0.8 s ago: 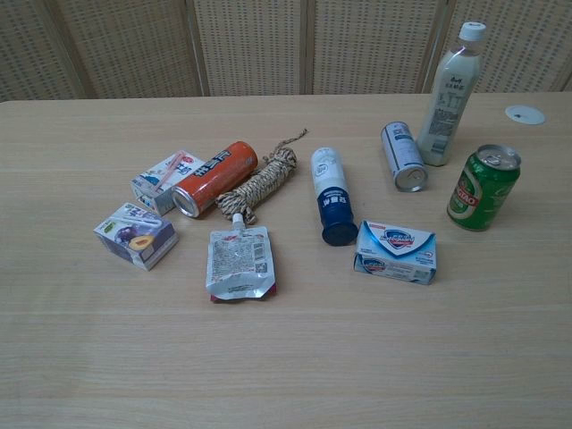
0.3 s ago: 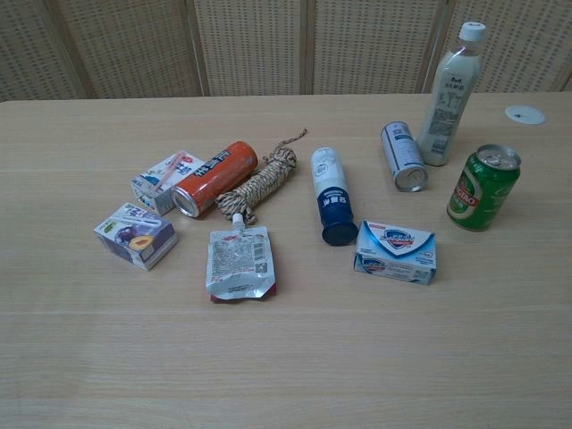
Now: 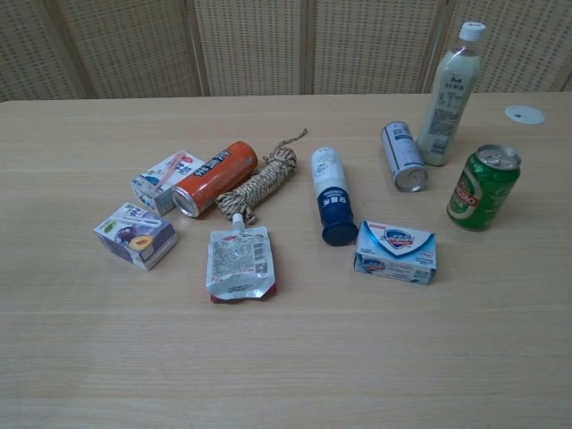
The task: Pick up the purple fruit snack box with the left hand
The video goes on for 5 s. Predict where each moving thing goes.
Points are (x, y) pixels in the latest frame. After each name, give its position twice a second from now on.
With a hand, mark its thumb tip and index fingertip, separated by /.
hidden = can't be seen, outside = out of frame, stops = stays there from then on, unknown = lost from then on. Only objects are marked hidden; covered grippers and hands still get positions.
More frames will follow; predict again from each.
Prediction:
purple fruit snack box: (136, 236) (136, 236) (136, 236) (136, 236) (136, 236) (136, 236) (135, 238) (133, 240) (125, 245) (111, 216) (97, 169)
left robot hand: outside outside (39, 198)/(62, 169) (78, 213)/(99, 177) (89, 242)/(122, 178) (97, 253)/(138, 187) (112, 257)/(150, 201) (113, 266)/(149, 213) (109, 266)/(141, 221) (101, 235)/(126, 195) (91, 190)/(112, 147)

